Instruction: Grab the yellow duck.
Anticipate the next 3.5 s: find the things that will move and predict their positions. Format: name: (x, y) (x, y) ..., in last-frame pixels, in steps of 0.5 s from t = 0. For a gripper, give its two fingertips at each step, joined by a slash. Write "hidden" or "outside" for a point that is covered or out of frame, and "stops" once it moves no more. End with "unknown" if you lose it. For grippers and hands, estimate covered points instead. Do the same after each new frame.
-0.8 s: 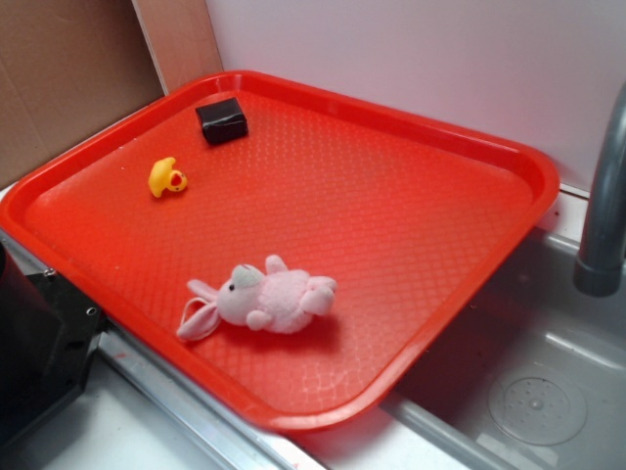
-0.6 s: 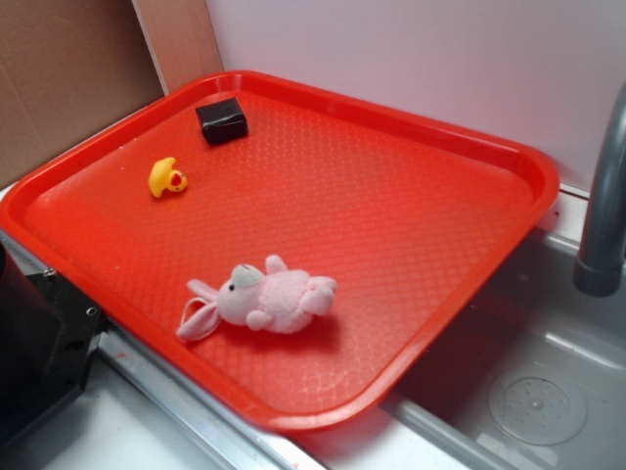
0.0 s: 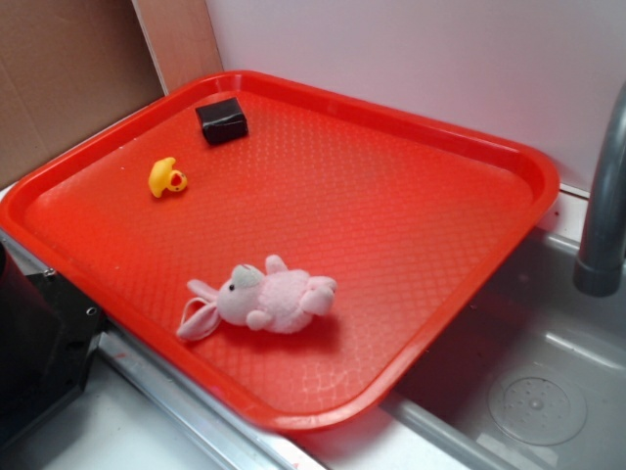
yellow rubber duck: (166, 177) (166, 177) (166, 177) (166, 177) (166, 177) (166, 172) (155, 151) (156, 81)
robot's right gripper: outside (80, 37)/(164, 22) (112, 102)/(188, 82) (116, 153)/(189, 138) (134, 189)/(202, 174) (151, 194)/(203, 181) (149, 163)/(192, 158) (160, 86)/(203, 90)

